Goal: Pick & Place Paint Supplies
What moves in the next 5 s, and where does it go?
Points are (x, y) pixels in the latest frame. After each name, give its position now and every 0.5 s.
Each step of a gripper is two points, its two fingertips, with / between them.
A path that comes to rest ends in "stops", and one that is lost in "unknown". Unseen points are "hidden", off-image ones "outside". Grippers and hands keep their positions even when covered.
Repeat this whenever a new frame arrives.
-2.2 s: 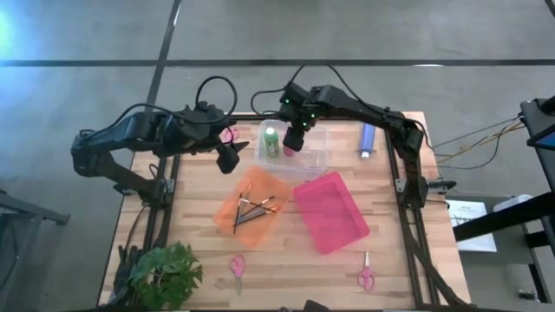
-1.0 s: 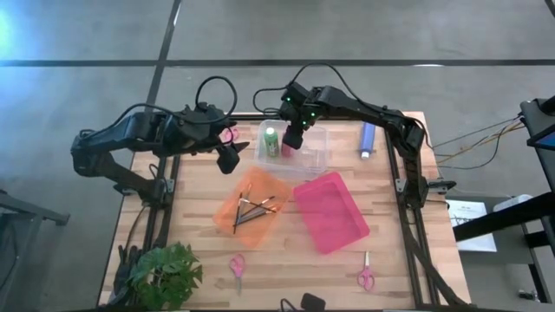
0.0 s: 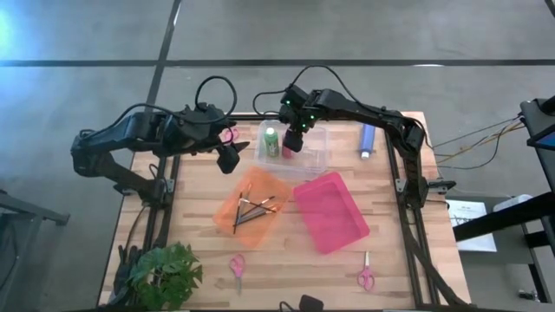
blue paint bottle: (368, 140) hidden hidden hidden (368, 140) (368, 140) (368, 140) (368, 140) (368, 140) (367, 136) (367, 116)
small white bottle lid: (365, 157) hidden hidden hidden hidden (365, 157) (365, 157) (365, 157) (365, 157) (361, 154) (356, 134)
robot's left gripper: (236, 123)/(249, 143) (236, 123)/(248, 143) (248, 146)/(255, 167) (246, 183)/(248, 204) (248, 180)/(252, 200) (250, 179)/(254, 200) (250, 179)/(253, 200) (250, 179)/(253, 200) (250, 179)/(254, 200) (252, 179)/(255, 199) (265, 164)/(268, 188)
robot's right gripper: (286, 138)/(289, 131) (288, 136)/(293, 122) (314, 144)/(317, 129) (340, 155)/(344, 141) (367, 142)/(383, 138) (362, 130)/(377, 132) (364, 129)/(379, 134) (359, 139)/(374, 144) (358, 138)/(372, 143) (362, 140)/(368, 143) (361, 114)/(367, 121)

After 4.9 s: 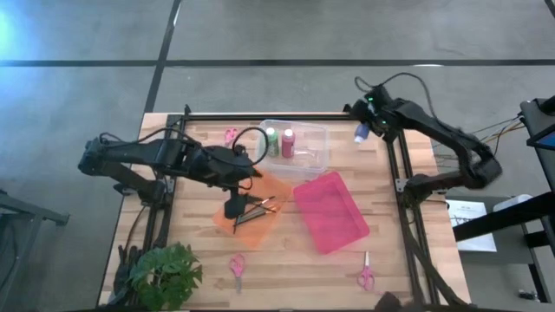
blue paint bottle: (366, 124) (369, 85) (359, 72) (342, 68) (335, 72) (333, 74) (335, 73) (335, 73) (335, 73) (340, 72) (346, 75)
small white bottle lid: (357, 141) (352, 107) (343, 98) (326, 95) (321, 101) (319, 103) (321, 102) (320, 102) (317, 101) (309, 93) (306, 88)
robot's left gripper: (262, 176)/(262, 200) (279, 119)/(288, 137) (319, 115)/(324, 129) (318, 96)/(325, 109) (318, 93)/(325, 107) (317, 91)/(325, 105) (320, 93)/(325, 101) (318, 91)/(323, 99) (312, 85)/(318, 93) (298, 71)/(305, 78) (299, 72)/(306, 79)
robot's right gripper: (360, 122)/(368, 128) (366, 81)/(364, 90) (358, 67)/(354, 76) (339, 64)/(336, 73) (332, 67)/(329, 77) (331, 69)/(328, 78) (331, 69)/(328, 78) (330, 70)/(327, 79) (328, 74)/(325, 83) (334, 79)/(331, 86) (342, 78)/(337, 84)

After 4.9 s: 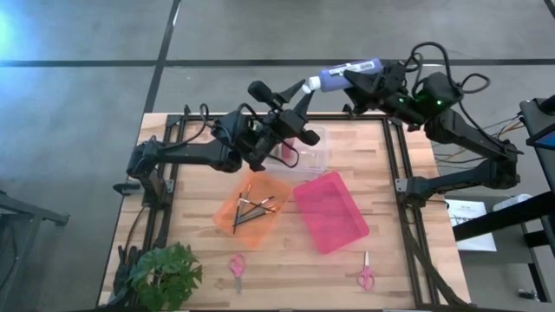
blue paint bottle: (346, 75) (346, 75) (348, 78) (349, 82) (350, 84) (350, 84) (355, 80) (354, 82) stops
small white bottle lid: (306, 88) (305, 88) (293, 105) (281, 122) (275, 156) (277, 197) stops
robot's left gripper: (299, 71)/(306, 78) (299, 73)/(306, 80) (289, 69)/(296, 77) (285, 107)/(288, 118) (273, 114)/(274, 139) (287, 103)/(292, 134) (315, 91)/(322, 120) (317, 77)/(327, 105) (318, 83)/(325, 104) (321, 89)/(324, 100) (320, 88)/(323, 98)

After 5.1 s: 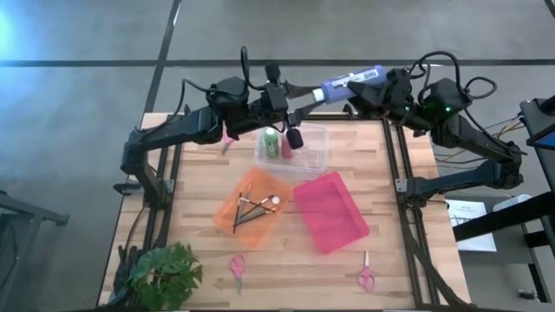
blue paint bottle: (350, 84) (323, 63) (316, 103) (309, 131) (297, 142) (286, 149) (277, 152) (271, 155) stops
robot's left gripper: (320, 87)/(323, 98) (296, 68)/(301, 79) (286, 105)/(288, 114) (294, 120)/(296, 128) (287, 134)/(290, 140) (276, 137)/(279, 143) (269, 147)/(272, 153) (263, 149)/(266, 155) (263, 152)/(267, 157) (263, 149)/(268, 158) (263, 132)/(270, 142)
robot's right gripper: (348, 85)/(342, 91) (354, 97)/(343, 104) (364, 105)/(357, 110) (364, 106)/(357, 111) stops

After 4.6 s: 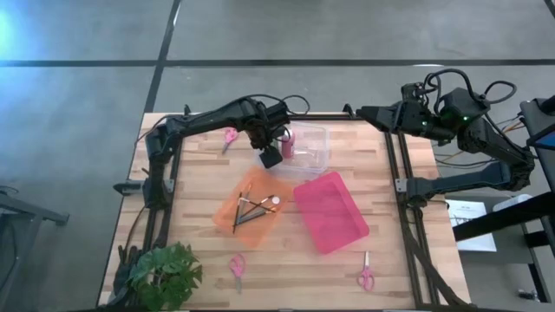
robot's left gripper: (263, 146)/(269, 157) (257, 125)/(263, 134) (230, 131)/(235, 134) (225, 145)/(231, 145) (223, 146)/(229, 147) (222, 145)/(228, 145) (226, 149)/(231, 149) stops

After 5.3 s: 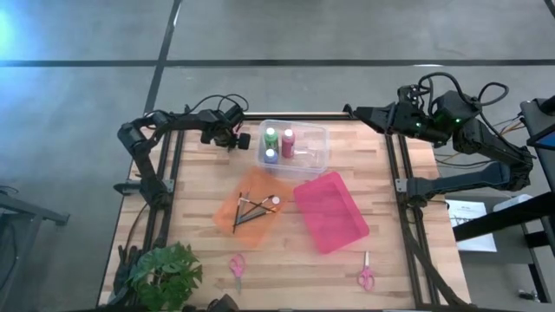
pink scissors: (232, 139) (233, 134) (233, 129) (242, 140) (298, 180) (323, 197) (327, 213) (329, 224) stops
robot's left gripper: (229, 147)/(231, 147) (230, 146)/(231, 146) (232, 139)/(233, 139) (253, 158)/(254, 158) (297, 194)/(297, 195) (317, 206)/(318, 207) (320, 199)/(322, 204) (274, 223)/(272, 229) (239, 259)/(235, 265) (231, 267)/(227, 273) (231, 265)/(228, 270)
robot's right gripper: (356, 109)/(353, 113) (356, 110)/(353, 113) (357, 111)/(353, 114) (357, 111)/(354, 113) (356, 113)/(353, 115) (361, 115)/(357, 117) (364, 115)/(360, 116) (364, 115)/(359, 116) (367, 115)/(362, 116) (364, 115)/(360, 116) (362, 114)/(358, 115)

